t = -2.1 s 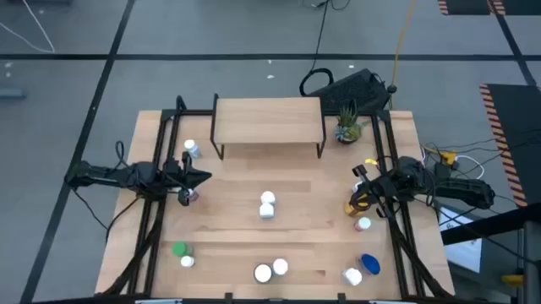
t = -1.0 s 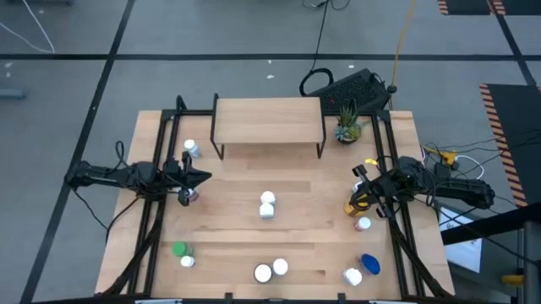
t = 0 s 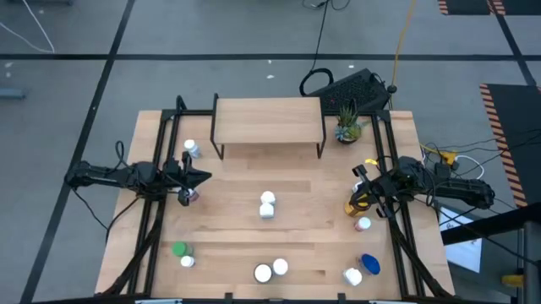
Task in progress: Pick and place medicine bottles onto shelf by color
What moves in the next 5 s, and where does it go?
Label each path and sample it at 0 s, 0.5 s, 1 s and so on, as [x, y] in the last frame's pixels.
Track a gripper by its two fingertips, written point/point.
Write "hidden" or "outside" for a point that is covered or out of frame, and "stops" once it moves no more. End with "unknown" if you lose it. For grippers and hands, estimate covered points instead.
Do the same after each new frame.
robot's left gripper: [212, 175]/[212, 176] [212, 175]/[212, 176] [212, 175]/[212, 176] [212, 174]/[212, 175] [208, 161]/[208, 161] [193, 133]/[196, 136] [187, 128]/[198, 133] [181, 135]/[195, 139] [184, 140]/[196, 144] [186, 141]/[194, 144] [188, 143]/[196, 146]
robot's right gripper: [347, 205]/[347, 205] [347, 206]/[347, 206] [347, 205]/[347, 205] [342, 196]/[342, 196] [346, 192]/[346, 192] [354, 136]/[356, 134] [349, 140]/[355, 132] [345, 140]/[353, 132] [343, 141]/[351, 133] [340, 147]/[346, 138] [336, 172]/[334, 161]

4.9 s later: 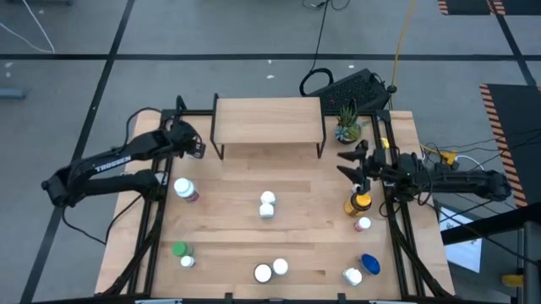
white bottle with blue label: [193, 149] [204, 163] [233, 154] [263, 144] [262, 145] [261, 145] [260, 145] [261, 161] [253, 161] [247, 161] [246, 160]
robot's left gripper: [186, 141]/[194, 143] [200, 151]/[207, 155] [236, 146]/[241, 151] [257, 134]/[263, 139] [257, 132]/[264, 137] [258, 129]/[264, 133] [265, 133]/[272, 144] [268, 137]/[275, 152] [255, 140]/[262, 154] [241, 163]/[250, 176] [233, 156]/[246, 166]
robot's right gripper: [336, 167]/[336, 155] [334, 188]/[331, 176] [302, 177]/[307, 163] [275, 172]/[282, 153] [263, 156]/[272, 139] [268, 142]/[273, 135] [265, 148]/[269, 141] [279, 151]/[281, 147] [291, 158]/[294, 150] [296, 162]/[300, 151] [298, 162]/[303, 149]

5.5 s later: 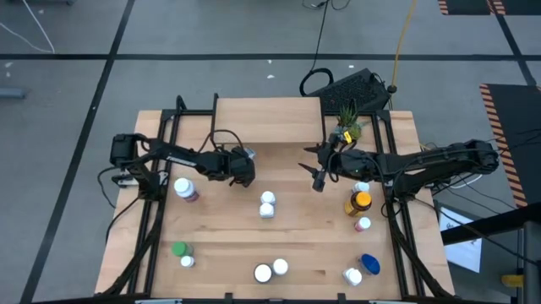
white bottle with blue label: [246, 160] [248, 164] [250, 169] [253, 175] [257, 191] [264, 192] [290, 170] [298, 172] [299, 175] [275, 144] [245, 106]
robot's left gripper: [235, 159]/[245, 167] [238, 163]/[244, 169] [238, 169]/[244, 175] [243, 177]/[247, 185] [250, 191]/[251, 200] [253, 189]/[254, 199] [269, 162]/[271, 182] [289, 161]/[290, 182] [298, 169]/[297, 184] [282, 144]/[283, 156] [245, 94]/[248, 104]
robot's right gripper: [299, 163]/[304, 149] [299, 163]/[303, 150] [295, 169]/[298, 154] [275, 184]/[276, 168] [264, 196]/[261, 181] [265, 197]/[264, 188] [294, 175]/[293, 165] [301, 177]/[300, 166] [302, 179]/[301, 168] [303, 152]/[310, 136] [310, 150]/[318, 133]

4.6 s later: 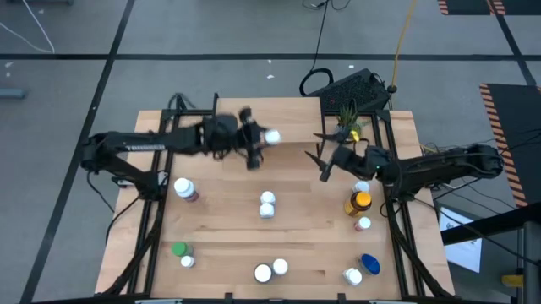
white bottle with blue label: [270, 138] [239, 98] [231, 98] stops
robot's left gripper: [273, 131]/[274, 141] [240, 92]/[243, 101] [232, 93]/[234, 101] [231, 94]/[235, 103] [228, 94]/[231, 106] [225, 98]/[227, 107] [214, 91]/[221, 103] [205, 139]/[211, 146] [193, 171]/[198, 176] [195, 159]/[201, 165] [209, 142]/[215, 148]
robot's right gripper: [305, 150]/[314, 133] [311, 150]/[319, 133] [313, 149]/[321, 132] [312, 150]/[320, 133] [312, 150]/[320, 133] [312, 151]/[319, 134] [312, 151]/[319, 134] [316, 152]/[323, 134] [319, 151]/[326, 133] stops

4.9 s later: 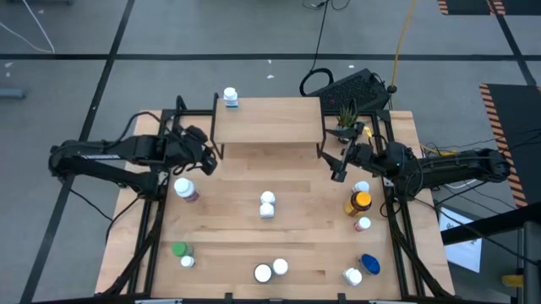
white bottle with purple label: [187, 190] hidden [187, 190] [187, 190] [194, 190] [220, 172] [230, 129] [234, 111] stops
robot's left gripper: [209, 140]/[215, 146] [197, 162]/[203, 170] [181, 177]/[192, 188] [175, 181]/[189, 194] [185, 183]/[195, 191] [208, 160]/[216, 170] [222, 109]/[231, 120] [224, 100]/[233, 110] [222, 97]/[232, 110] [204, 109]/[216, 125] [199, 171]/[207, 185]

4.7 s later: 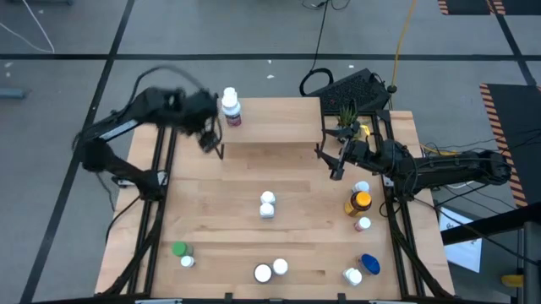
bottle with green cap: [183, 250] [183, 250] [183, 250] [183, 250] [183, 250] [184, 250] [186, 249] [193, 240] [217, 200] [230, 133] [230, 129]
robot's left gripper: [200, 122]/[212, 136] [199, 204]/[204, 218] [185, 233]/[189, 248] [175, 240]/[179, 255] [180, 241]/[183, 256] [184, 238]/[187, 253] [185, 236]/[189, 252] [188, 236]/[192, 247] [212, 191]/[219, 199] [218, 126]/[227, 133] [220, 122]/[230, 130]

